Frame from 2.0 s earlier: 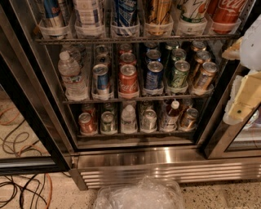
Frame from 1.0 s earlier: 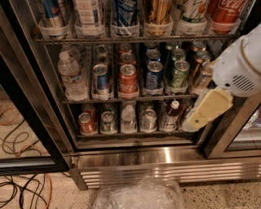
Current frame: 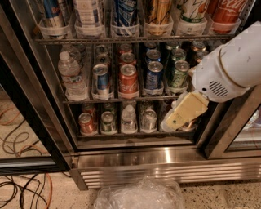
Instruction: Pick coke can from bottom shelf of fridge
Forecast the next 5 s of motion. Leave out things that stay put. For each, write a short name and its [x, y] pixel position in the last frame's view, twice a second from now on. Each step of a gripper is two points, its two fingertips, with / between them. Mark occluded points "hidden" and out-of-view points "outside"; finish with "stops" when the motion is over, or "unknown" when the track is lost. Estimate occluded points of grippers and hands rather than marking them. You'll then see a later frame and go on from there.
robot gripper with yellow fingers: [164, 128]/[188, 72] [126, 137]/[156, 91] [89, 147]/[124, 110] [78, 139]/[119, 108] [66, 149]/[115, 115] [58, 162]/[114, 125] [62, 171]/[118, 140] [57, 168]/[112, 139] [50, 165]/[104, 137] [49, 165]/[103, 138] [47, 163]/[99, 141]

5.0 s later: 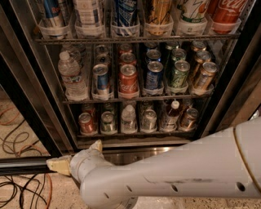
robot gripper with yellow fingers: [47, 163]/[99, 141] [49, 162]/[100, 141] [53, 156]/[101, 142] [57, 152]/[104, 142] [59, 149]/[104, 142] [61, 147]/[102, 142] [64, 145]/[100, 142] [64, 143]/[98, 141] [65, 141]/[96, 140] [66, 139]/[95, 138] [69, 136]/[96, 136]

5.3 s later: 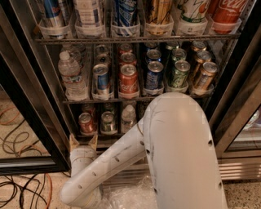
robot gripper with yellow fingers: [71, 134]/[96, 134] [73, 131]/[98, 131] [76, 128]/[100, 128] [77, 125]/[100, 126] [77, 124]/[100, 125] [78, 123]/[100, 124] [79, 123]/[100, 124] [80, 122]/[100, 123] [79, 121]/[99, 122] [76, 121]/[98, 121] [74, 124]/[97, 123]

